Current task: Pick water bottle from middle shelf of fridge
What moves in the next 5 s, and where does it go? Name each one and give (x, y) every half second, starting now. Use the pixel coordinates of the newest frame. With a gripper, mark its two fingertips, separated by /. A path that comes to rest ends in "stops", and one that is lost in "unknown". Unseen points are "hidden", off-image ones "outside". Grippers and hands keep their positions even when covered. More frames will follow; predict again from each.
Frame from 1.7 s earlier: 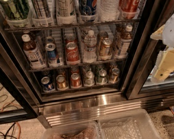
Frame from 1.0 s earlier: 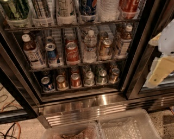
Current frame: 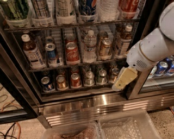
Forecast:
robot gripper with yellow fingers: (114, 89)/(124, 55) (115, 89)/(126, 54) (110, 87)/(123, 55) (103, 85)/(117, 56) (95, 82)/(112, 56) (89, 79)/(109, 56) (87, 77)/(110, 57) (83, 72)/(109, 57) (78, 69)/(107, 58) (78, 68)/(107, 57) (76, 69)/(106, 57)

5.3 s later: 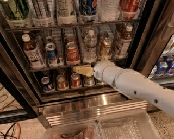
robot gripper with yellow fingers: (74, 69)/(104, 56) (73, 69)/(104, 56) (73, 68)/(105, 55) (74, 67)/(104, 55) (74, 65)/(104, 55) (75, 64)/(103, 54) (77, 62)/(102, 53) (79, 58)/(97, 51) (79, 55)/(97, 49) (79, 53)/(96, 47) (81, 52)/(95, 47)

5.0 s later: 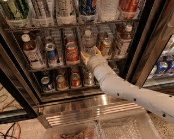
clear water bottle with white cap: (88, 47) (89, 47) (89, 47) (90, 47) (90, 47) (91, 46) (91, 45) (92, 45) (91, 45) (90, 45) (88, 46)
second clear water bottle: (86, 38) (86, 38) (86, 38) (87, 38) (87, 39) (87, 39) (86, 39) (87, 39) (87, 39) (87, 40) (88, 42)
robot gripper with yellow fingers: (81, 52)/(95, 47) (82, 52)/(95, 47) (82, 52)/(96, 47) (83, 52)/(97, 47) (83, 52)/(97, 47) (84, 51)/(97, 46) (84, 50)/(98, 45) (85, 50)/(99, 44) (84, 50)/(98, 44) (83, 50)/(97, 45) (81, 50)/(96, 45)

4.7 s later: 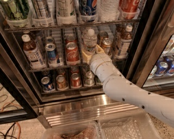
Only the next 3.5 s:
clear water bottle with white cap: (90, 45) (88, 46) (87, 46) (86, 47) (84, 50) (83, 52) (82, 53) (77, 56)
second clear water bottle: (87, 41) (88, 42) (88, 43) (89, 44) stops
robot gripper with yellow fingers: (82, 50)/(97, 45) (80, 50)/(95, 45) (79, 50)/(94, 45) (78, 52)/(93, 46) (76, 55)/(91, 50) (75, 56)/(91, 51) (73, 57)/(89, 52) (69, 61)/(86, 54)

